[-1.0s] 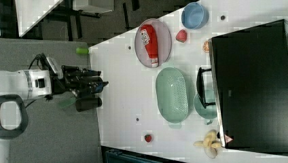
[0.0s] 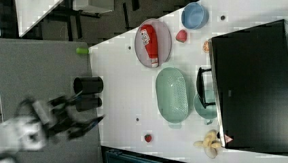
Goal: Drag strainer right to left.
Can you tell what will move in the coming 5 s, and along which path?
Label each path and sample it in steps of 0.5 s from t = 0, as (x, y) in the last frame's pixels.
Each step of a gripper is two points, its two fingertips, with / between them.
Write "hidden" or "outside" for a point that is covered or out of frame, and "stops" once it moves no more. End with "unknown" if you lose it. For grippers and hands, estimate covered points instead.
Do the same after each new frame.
green oval strainer: (172, 95) (172, 95) (172, 95) (167, 96) (161, 96) (155, 97) (148, 99) (141, 97) (134, 96) (127, 96) (122, 97)
black two-finger gripper: (84, 95)/(105, 116) (150, 93)/(158, 110) (161, 83)/(165, 102) (165, 87)/(168, 104) (161, 89)/(163, 106) (151, 90)/(154, 106) (143, 91)/(144, 107) (138, 87)/(139, 102) (132, 86)/(134, 100) (125, 87)/(127, 101) (119, 90)/(120, 104)

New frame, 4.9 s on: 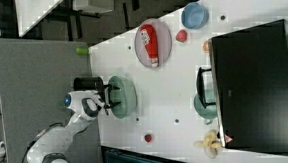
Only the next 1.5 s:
black two-finger gripper: (120, 89)/(122, 102) (115, 94)/(116, 108) (109, 99)/(110, 113) (106, 101)/(107, 117)

